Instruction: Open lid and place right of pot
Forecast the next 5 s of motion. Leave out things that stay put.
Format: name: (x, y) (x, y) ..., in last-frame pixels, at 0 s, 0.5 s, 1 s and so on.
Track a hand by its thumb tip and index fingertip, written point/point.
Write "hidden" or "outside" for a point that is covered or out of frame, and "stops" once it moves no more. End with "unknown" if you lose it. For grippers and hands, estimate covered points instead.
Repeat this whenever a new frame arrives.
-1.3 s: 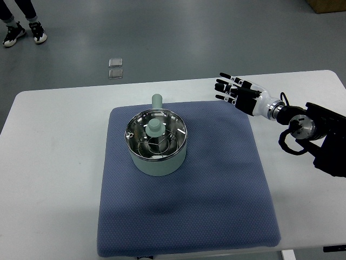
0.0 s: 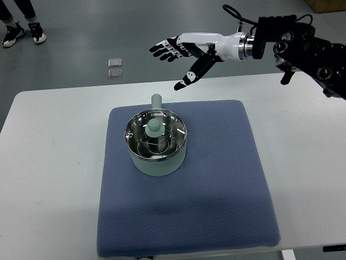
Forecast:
glass lid with green knob: (156, 134) (156, 134) (156, 134) (156, 134) (156, 134) (156, 134) (157, 133) (158, 133) (156, 134) (162, 119) (199, 119)
white and black robot hand: (175, 89)/(150, 50) (162, 110)/(123, 84) (163, 129)/(121, 114) (167, 127)/(129, 114) (165, 127)/(135, 120) (163, 129)/(139, 125) (163, 128)/(144, 126) (163, 127)/(148, 126) (162, 128)/(147, 128) (170, 111)/(154, 110) (208, 111)/(193, 109)

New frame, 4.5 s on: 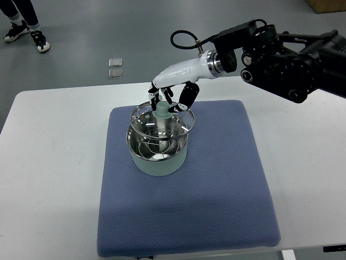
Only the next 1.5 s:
glass lid with green knob: (162, 119) (200, 119) (228, 123) (222, 139)
white and black robot hand: (170, 110)/(154, 109) (208, 111)/(193, 109) (236, 114)/(220, 104) (228, 119)/(201, 84)

